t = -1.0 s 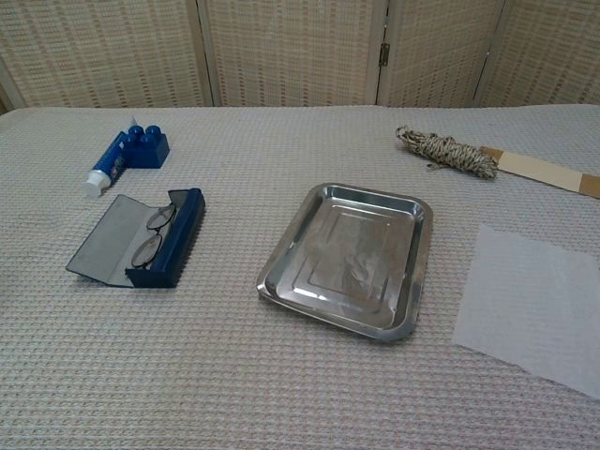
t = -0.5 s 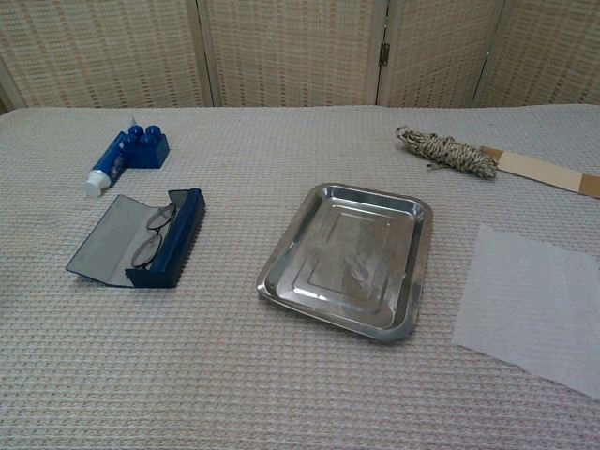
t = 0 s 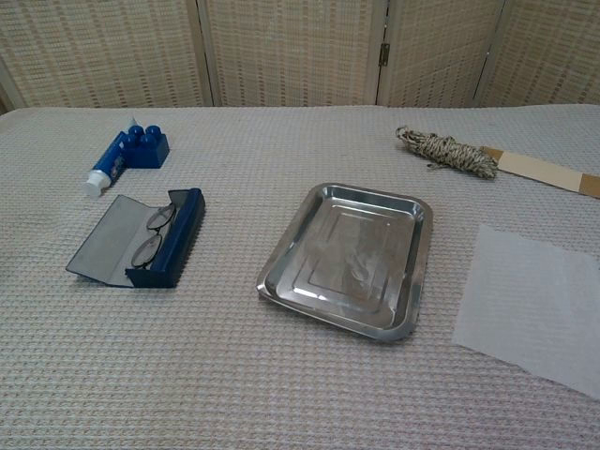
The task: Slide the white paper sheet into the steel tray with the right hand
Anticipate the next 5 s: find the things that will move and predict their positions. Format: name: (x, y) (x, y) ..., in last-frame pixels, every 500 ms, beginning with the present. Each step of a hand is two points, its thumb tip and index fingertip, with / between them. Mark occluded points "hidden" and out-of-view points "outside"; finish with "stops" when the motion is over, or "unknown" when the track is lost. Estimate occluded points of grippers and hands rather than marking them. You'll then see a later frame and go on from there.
white paper sheet: (541, 306) (541, 306) (541, 306) (541, 306) (539, 310) (534, 290) (520, 217) (417, 207) (379, 260) (360, 257) (345, 252)
right hand: outside outside (598, 305)/(568, 278) (598, 307)/(552, 278) (598, 325)/(581, 303) (598, 298)/(586, 275) (598, 211)/(573, 191) (485, 221)/(468, 201) (438, 258)/(424, 241) (417, 256)/(404, 240) (400, 250)/(388, 236)

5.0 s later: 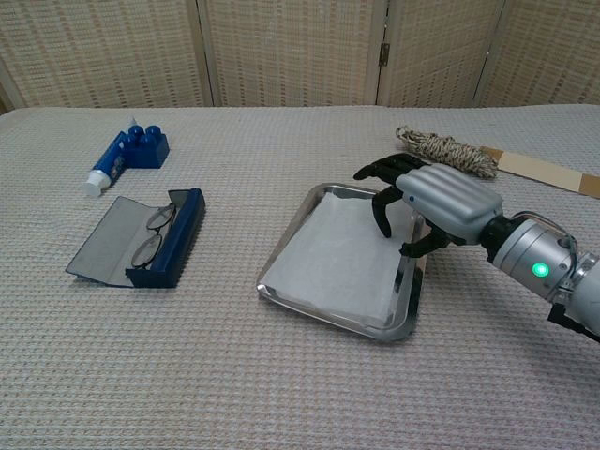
white paper sheet: (345, 252) (341, 249) (337, 247) (324, 247) (319, 247) (319, 247) (319, 247) (319, 247) (328, 252) (337, 254) (345, 256)
right hand: (400, 250)/(388, 236) (397, 248)/(339, 173) (396, 247)/(330, 187) (401, 232)/(344, 181) (400, 227)/(347, 175) (380, 230)/(327, 180) (362, 225)/(322, 213) (355, 246)/(322, 238) (365, 253)/(333, 247) (383, 253)/(352, 251) (387, 247)/(357, 248)

